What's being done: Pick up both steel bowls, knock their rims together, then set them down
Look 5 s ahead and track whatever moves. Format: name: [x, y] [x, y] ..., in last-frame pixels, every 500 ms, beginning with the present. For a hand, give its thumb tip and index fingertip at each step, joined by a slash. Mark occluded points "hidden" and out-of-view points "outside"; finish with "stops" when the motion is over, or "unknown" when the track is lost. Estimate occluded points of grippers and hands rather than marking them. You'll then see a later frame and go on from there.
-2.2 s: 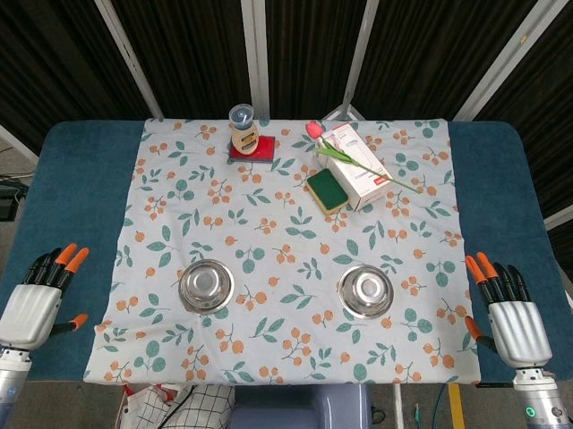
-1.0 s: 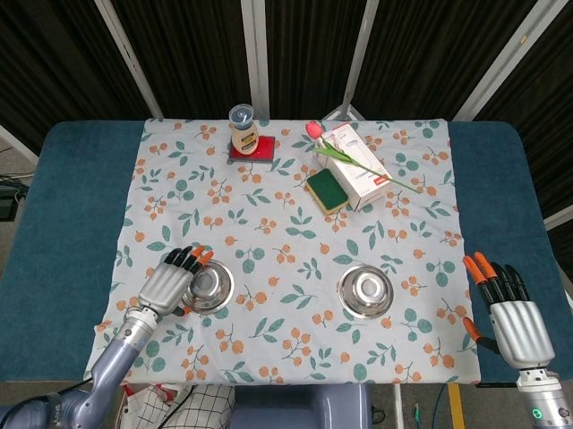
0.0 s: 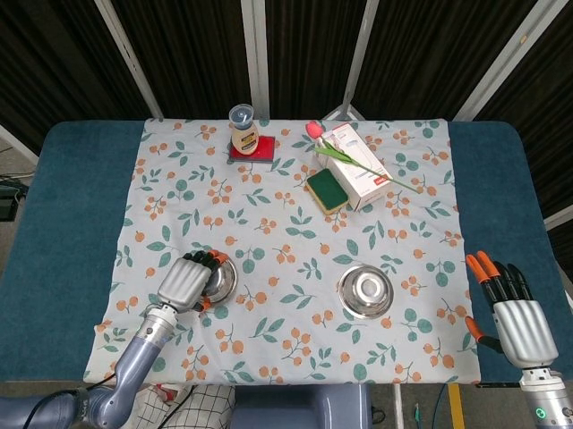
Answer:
steel bowl: [209, 279] [200, 260] [174, 250] [176, 251] [175, 251] [183, 253] [202, 257] [217, 254] [240, 253] [262, 256] [271, 265]
steel bowl: [365, 291] [365, 291] [365, 291] [365, 291] [365, 292] [365, 285] [382, 260] [407, 234] [387, 246] [356, 259] [331, 271]
left robot hand: [209, 304]/[227, 256] [201, 290]/[214, 233] [177, 281]/[186, 222] [178, 282]/[188, 223] [178, 281]/[187, 223] [186, 283]/[196, 226] [202, 286]/[215, 230] [218, 285]/[229, 228] [240, 285]/[250, 227] [260, 288]/[273, 231] [269, 297]/[284, 241]
right robot hand: [466, 318]/[468, 256] [428, 324]/[415, 266] [380, 324]/[359, 272] [370, 315]/[348, 264] [369, 314]/[351, 266] [370, 309]/[354, 260] [386, 284]/[379, 233] [409, 257]/[412, 204] [393, 263]/[388, 221] [362, 273]/[364, 237] [337, 286]/[338, 249]

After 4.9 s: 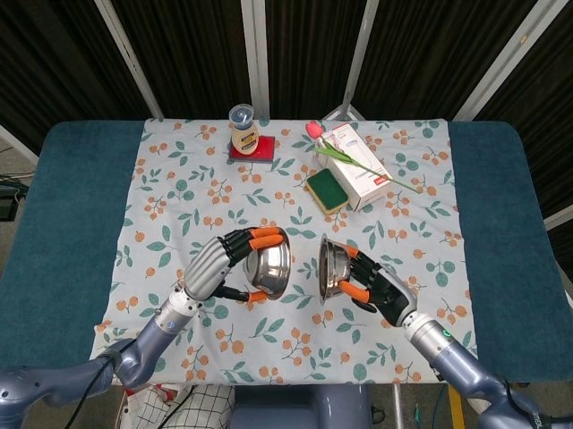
steel bowl: [269, 263] [279, 271] [285, 273] [287, 277] [282, 276] [289, 277] [288, 275] [275, 281] [242, 273] [226, 279] [220, 283]
steel bowl: [334, 269] [319, 281] [314, 287] [315, 282] [326, 272] [312, 285] [314, 283] [349, 258] [392, 248] [409, 277] [398, 304]
left robot hand: [267, 295]/[282, 239] [275, 302]/[292, 248] [279, 303]/[298, 251] [282, 305]/[300, 256] [277, 307]/[295, 256] [283, 306]/[303, 255] [283, 305]/[301, 254] [271, 312]/[290, 258] [239, 304]/[258, 248] [224, 305]/[243, 254] [214, 309]/[234, 257]
right robot hand: [340, 284]/[341, 247] [327, 295]/[327, 257] [322, 300]/[322, 262] [324, 297]/[326, 260] [337, 288]/[339, 254] [323, 302]/[324, 263] [323, 299]/[324, 259] [355, 278]/[351, 231] [395, 272]/[395, 215] [415, 300]/[403, 250] [406, 326]/[387, 276]

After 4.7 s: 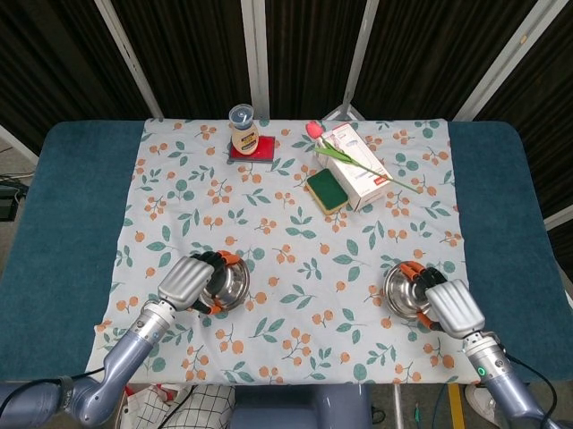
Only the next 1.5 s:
steel bowl: [410, 290] [390, 314] [384, 313] [383, 312]
left robot hand: [221, 308]/[240, 259] [208, 310]/[230, 256] [218, 312]/[240, 254] [154, 321]/[173, 262]
right robot hand: [418, 313]/[400, 265] [397, 335]/[378, 283] [384, 337]/[368, 280] [434, 325]/[426, 266]

